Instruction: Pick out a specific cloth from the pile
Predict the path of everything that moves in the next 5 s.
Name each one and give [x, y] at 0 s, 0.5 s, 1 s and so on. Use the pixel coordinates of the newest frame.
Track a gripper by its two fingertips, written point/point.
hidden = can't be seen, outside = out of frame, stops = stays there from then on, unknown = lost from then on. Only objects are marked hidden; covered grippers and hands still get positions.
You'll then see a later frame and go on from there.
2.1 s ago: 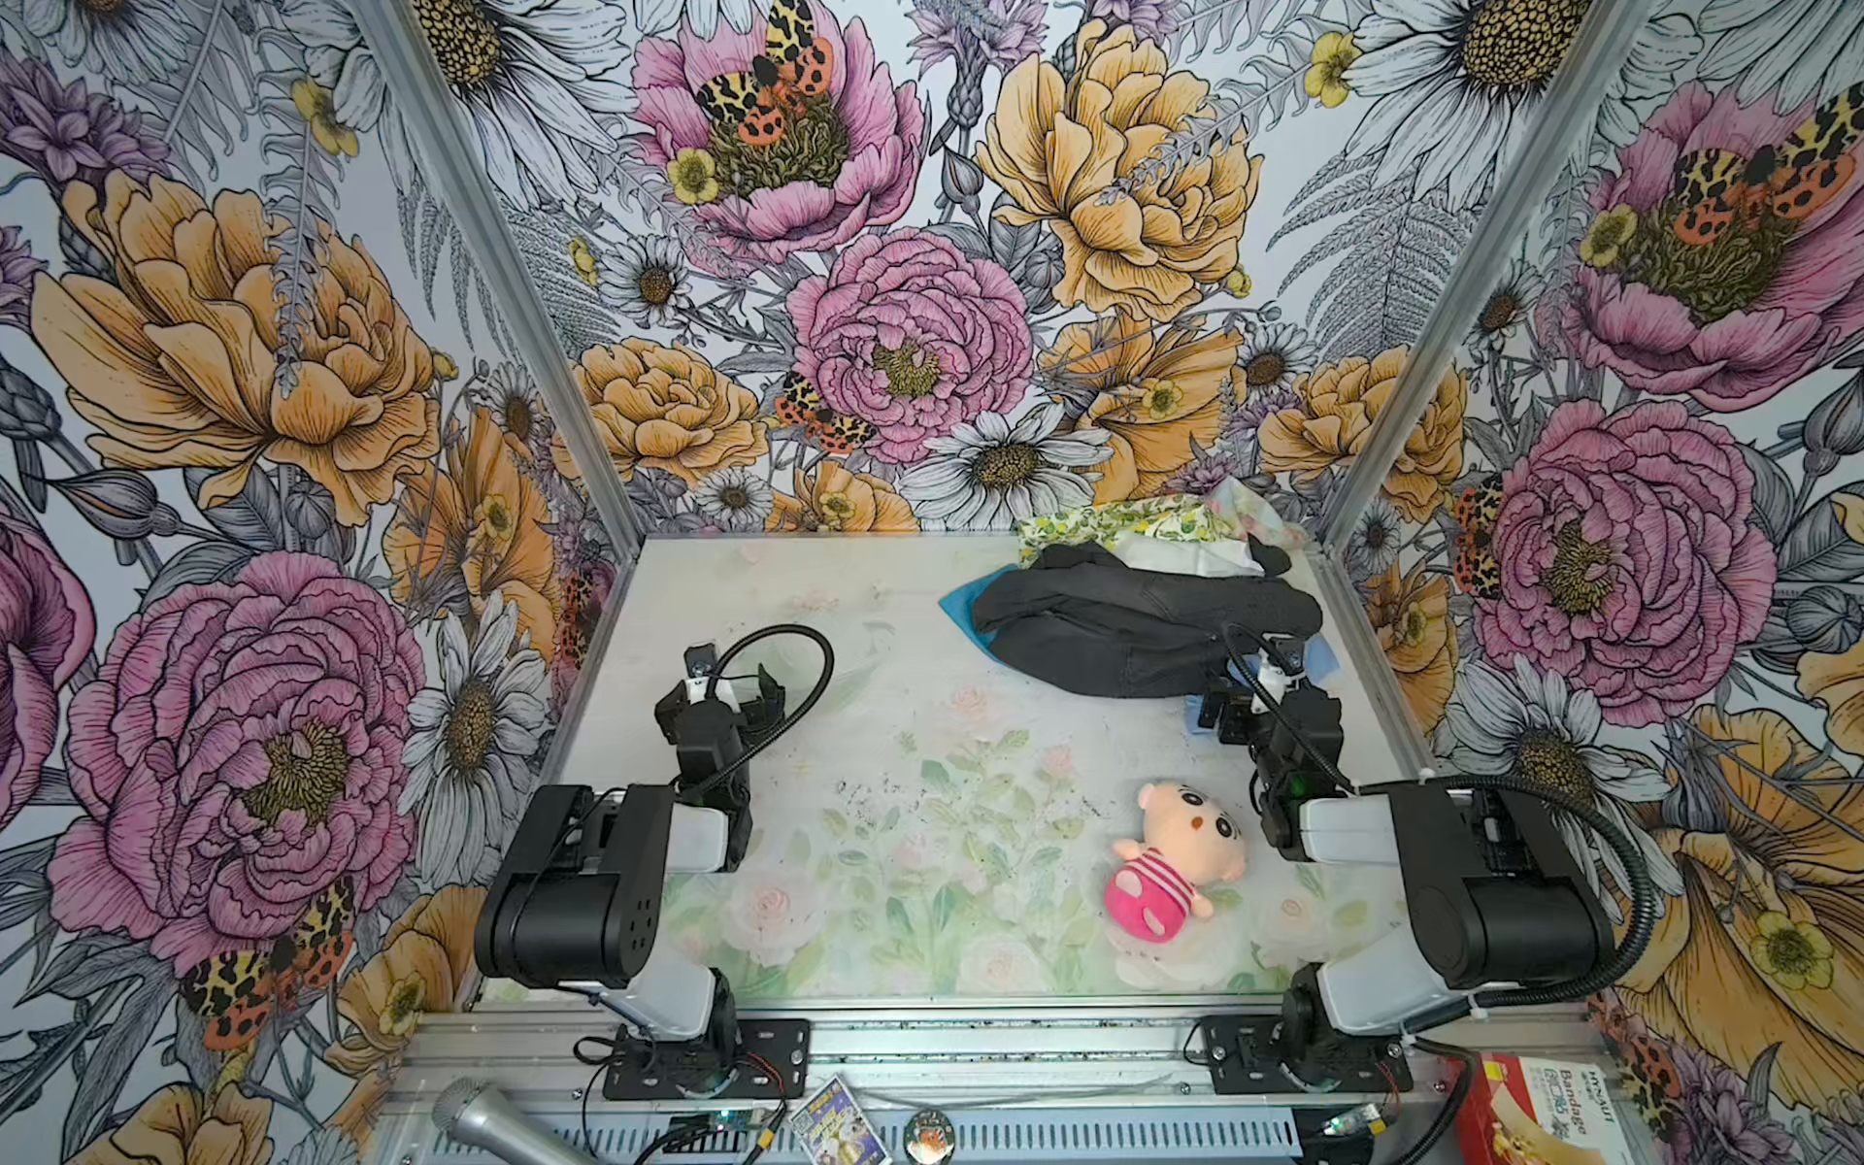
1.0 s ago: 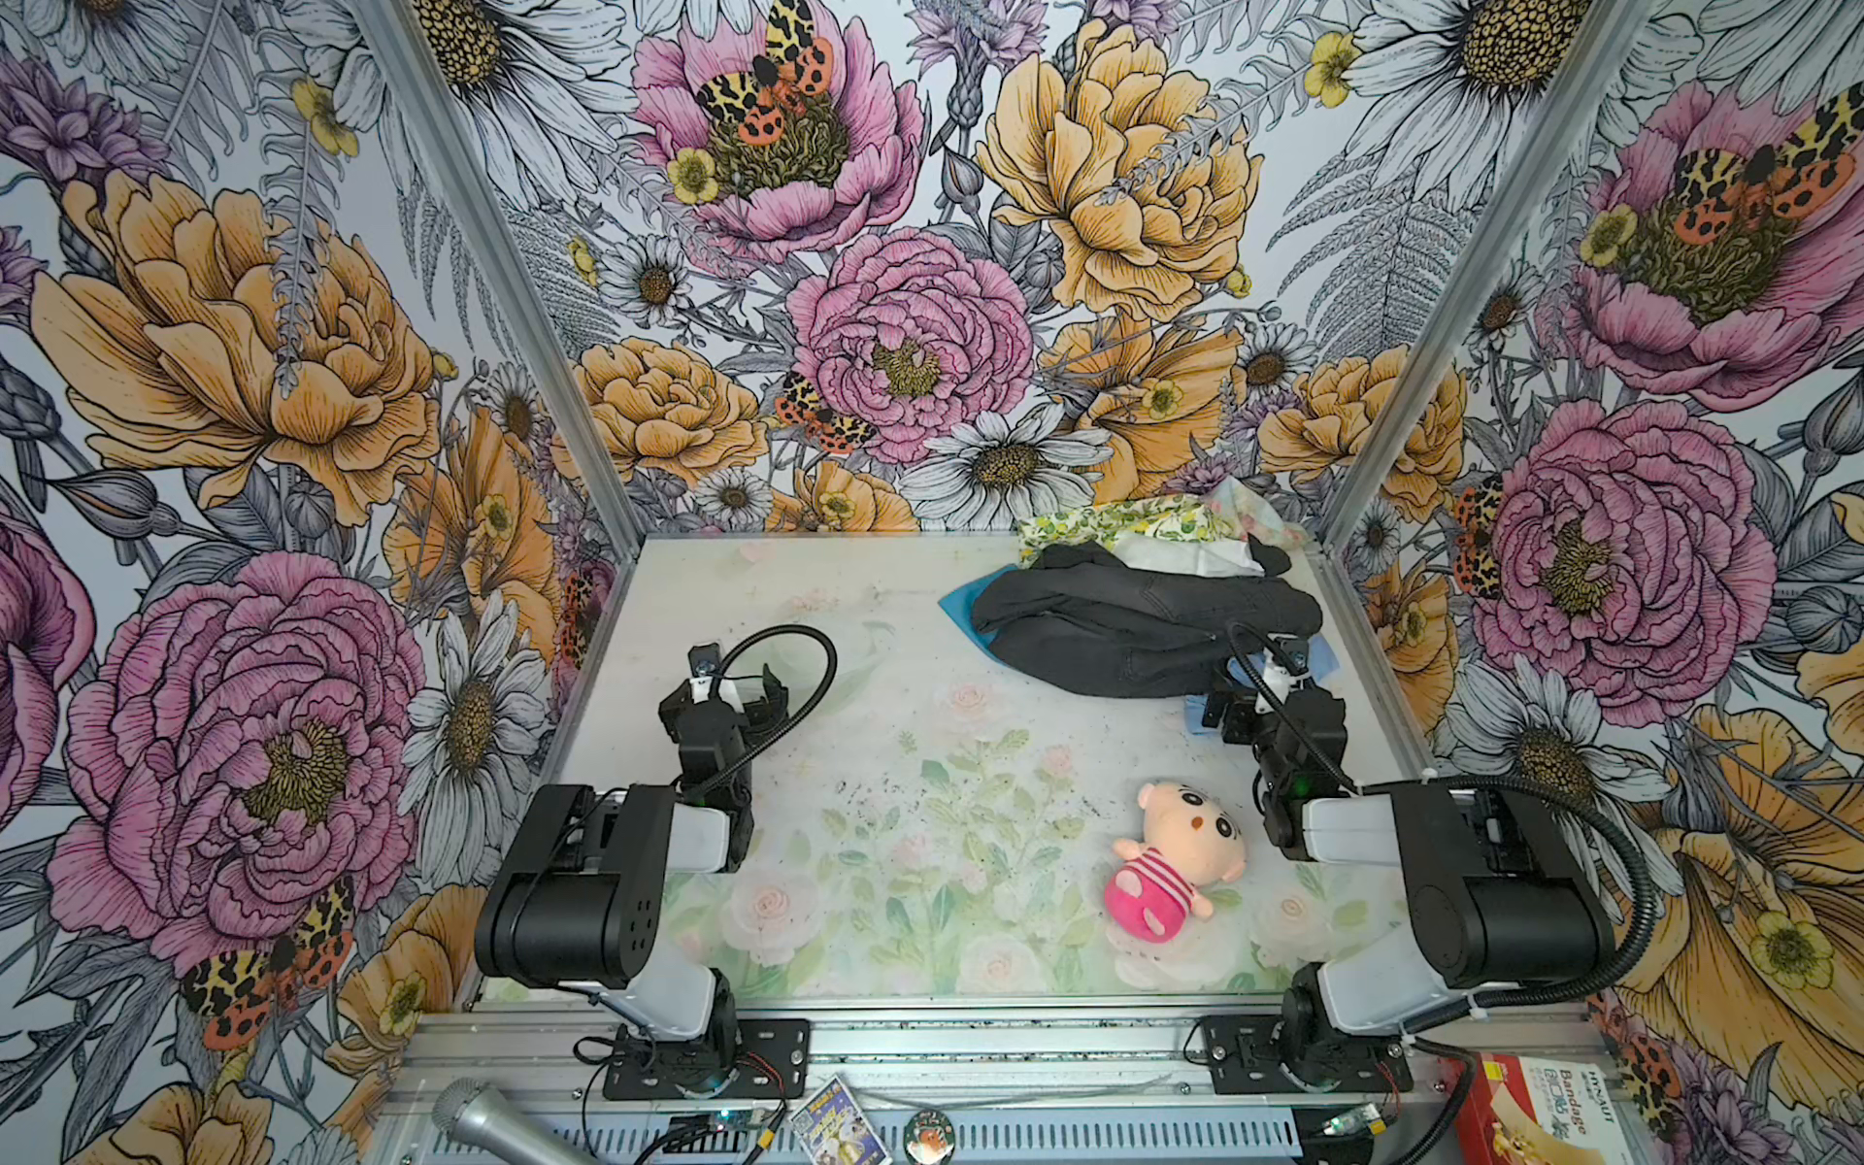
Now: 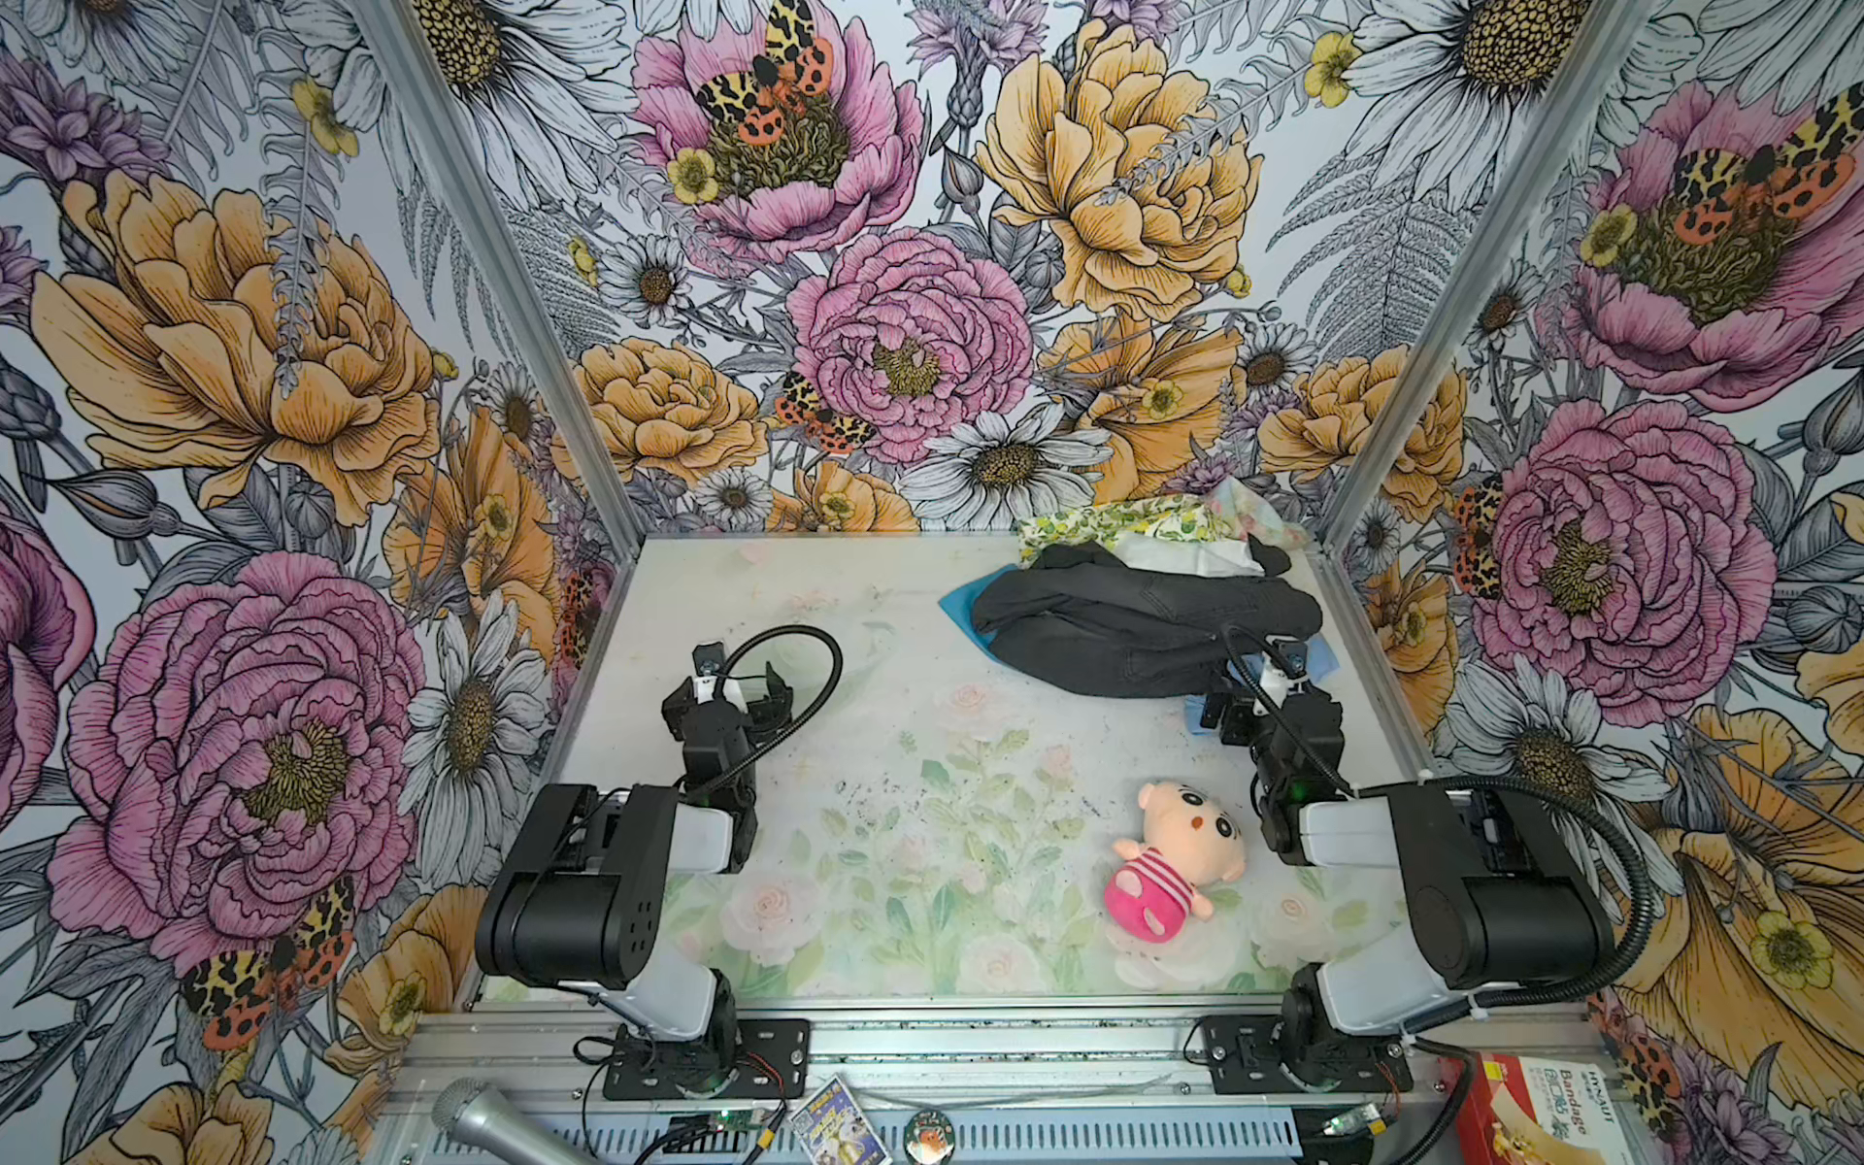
robot's left gripper: [696, 680]/[769, 668] [698, 680]/[771, 669] [687, 683]/[761, 668] [701, 599]/[778, 590] [874, 580]/[921, 562] [935, 610]/[959, 593] [945, 616]/[967, 598] [946, 622]/[968, 604] [946, 619]/[965, 601] [954, 611]/[961, 604] [958, 605]/[959, 605]
robot's right gripper: [1212, 673]/[1287, 679] [1221, 680]/[1298, 690] [1255, 640]/[1339, 660] [1196, 627]/[1280, 636] [1195, 631]/[1279, 641] [1191, 657]/[1272, 666] [1187, 664]/[1268, 672] [1128, 696]/[1198, 689] [1053, 729]/[1114, 697] [1057, 727]/[1119, 695] [1068, 716]/[1134, 687]

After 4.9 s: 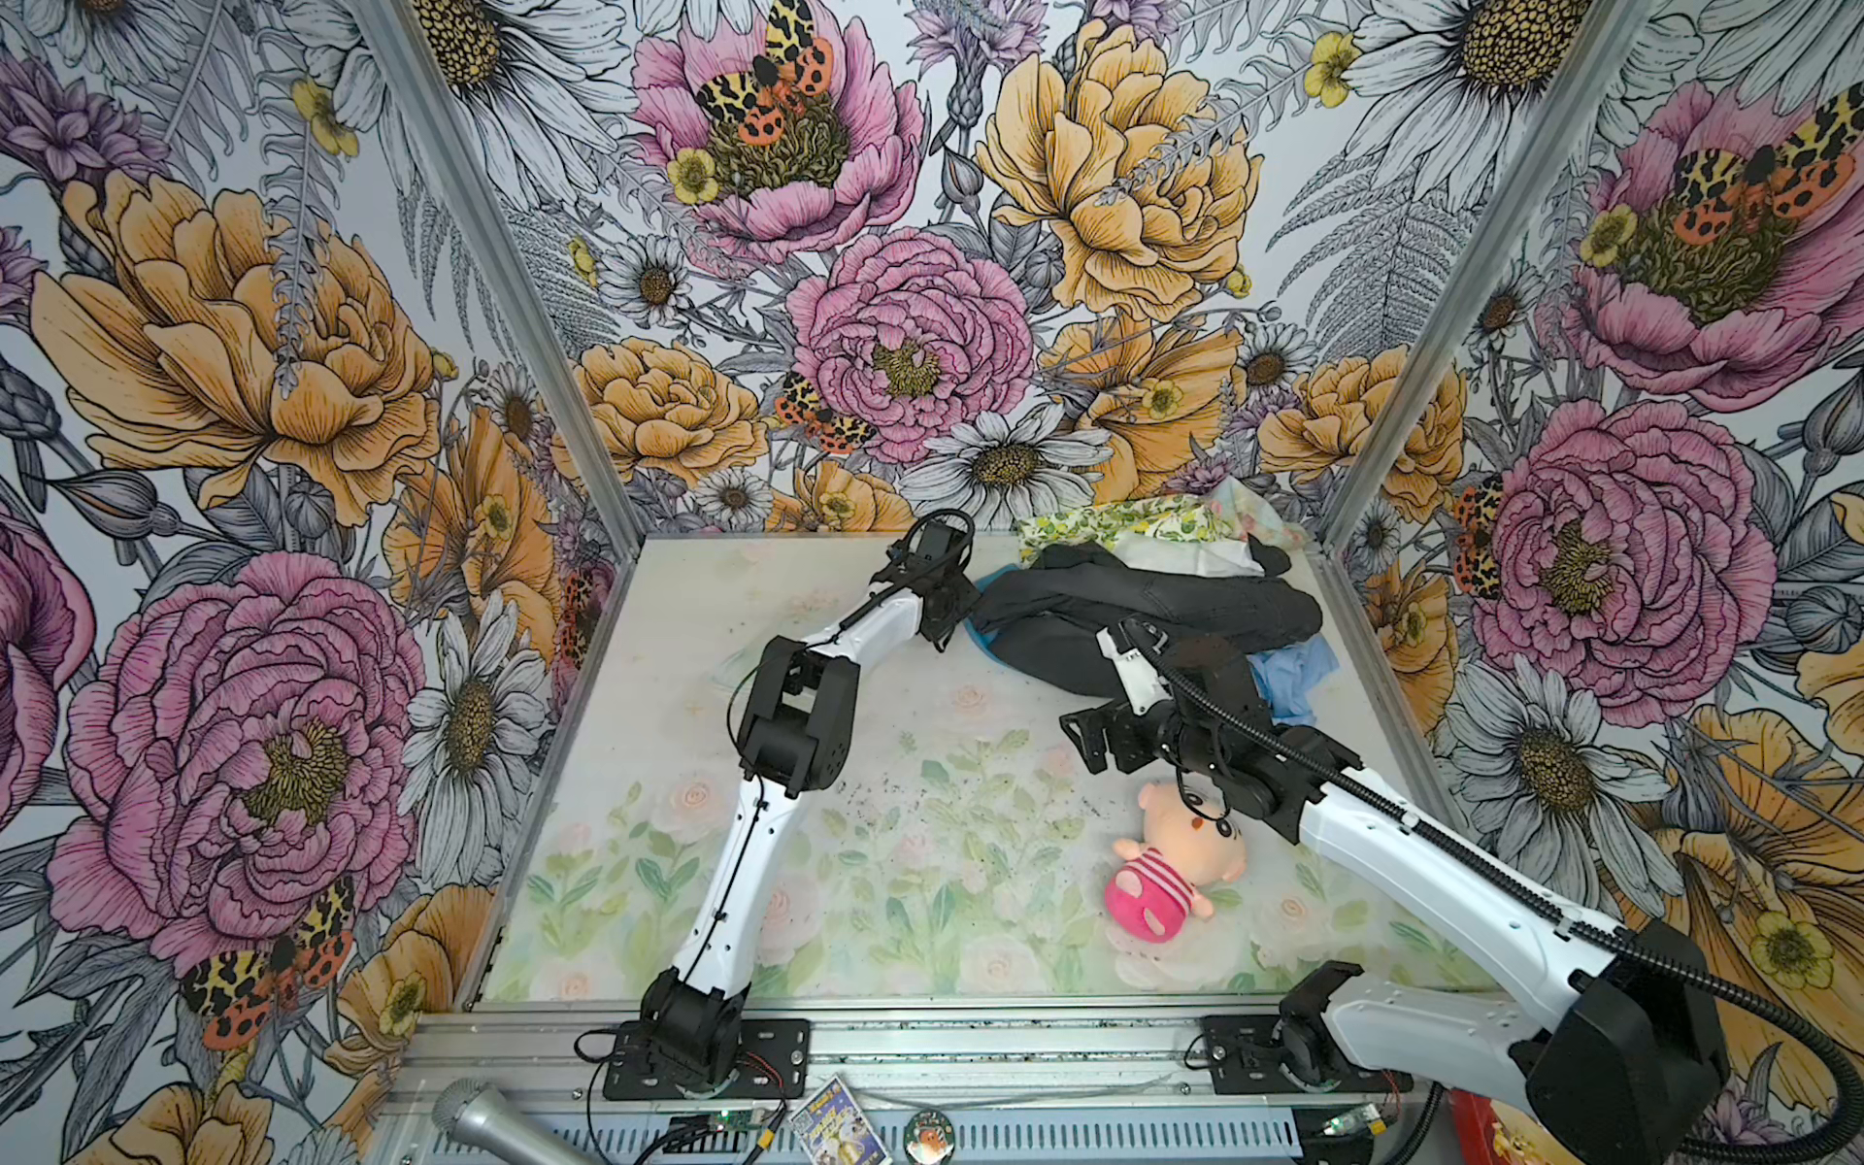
teal cloth: [1005, 612] [1018, 594] [1039, 564] [1033, 550] [1023, 506] [978, 500] [834, 567] [655, 640] [697, 677] [699, 697] [701, 708]
robot's left gripper: [958, 606]/[958, 606] [983, 546]/[984, 546] [1037, 469]/[1037, 468] [1054, 431]/[1054, 430] [1050, 347]/[1050, 347] [1010, 302]/[1011, 302] [708, 302]/[709, 302] [608, 354]/[609, 354] [697, 469]/[698, 468] [635, 595]/[636, 595] [607, 672]/[608, 672]
robot's right gripper: [1063, 721]/[1127, 690] [1101, 688]/[1175, 666] [1115, 678]/[1191, 660] [1124, 668]/[1201, 652] [1094, 610]/[1168, 593] [973, 586]/[1037, 552] [942, 615]/[1003, 574] [950, 630]/[1012, 589] [970, 646]/[1034, 608] [977, 659]/[1041, 621] [978, 658]/[1042, 621]

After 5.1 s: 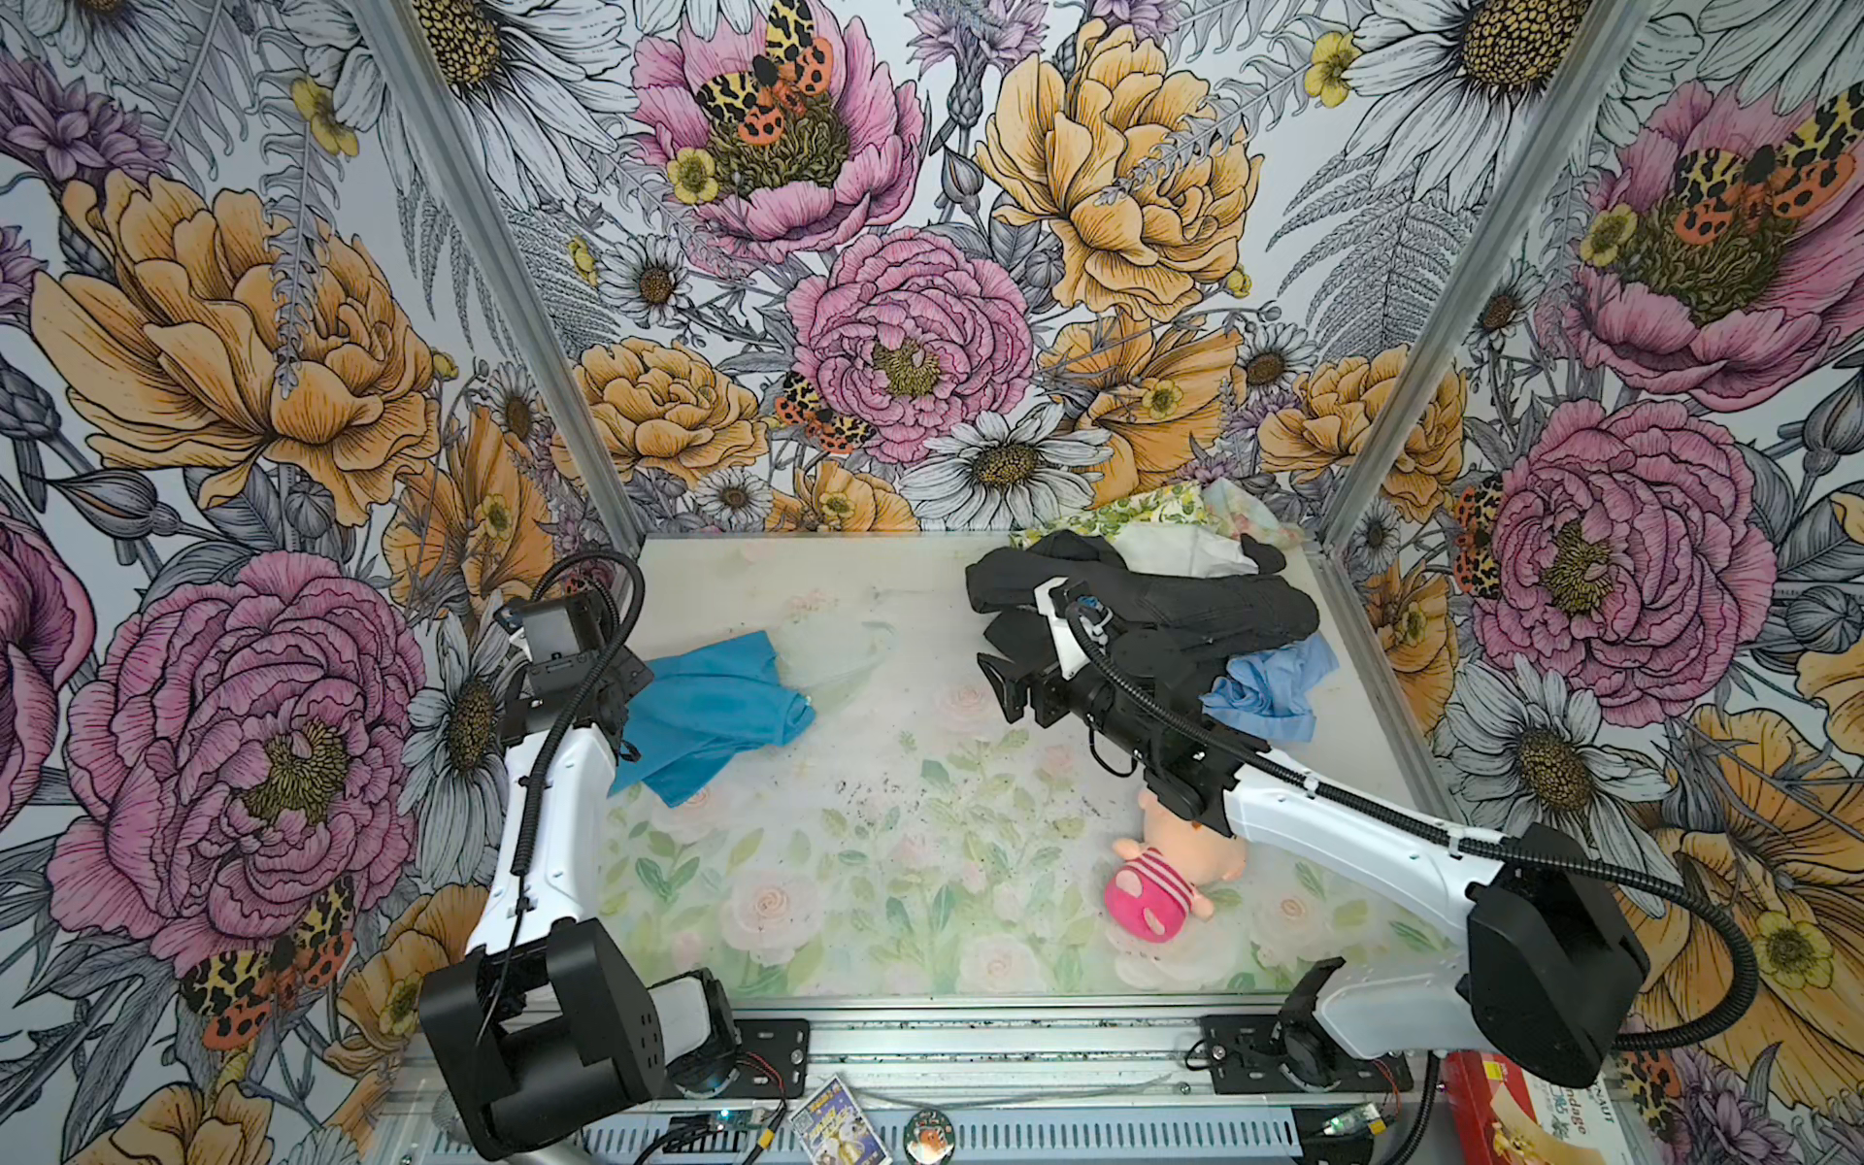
robot's left gripper: [601, 676]/[601, 676] [599, 678]/[600, 677] [651, 693]/[651, 693] [707, 699]/[707, 699] [713, 709]/[714, 709] [704, 706]/[724, 695] [667, 665]/[732, 629] [651, 603]/[726, 574] [657, 646]/[734, 627] [675, 676]/[747, 659] [688, 684]/[759, 671]
robot's right gripper: [981, 656]/[1045, 619] [980, 659]/[1043, 622] [984, 679]/[1045, 642] [998, 687]/[1060, 650] [1010, 683]/[1073, 648] [1012, 682]/[1076, 648] [1043, 669]/[1110, 637] [1091, 640]/[1168, 614] [1167, 626]/[1250, 615] [1217, 668]/[1298, 672] [1231, 676]/[1308, 686]

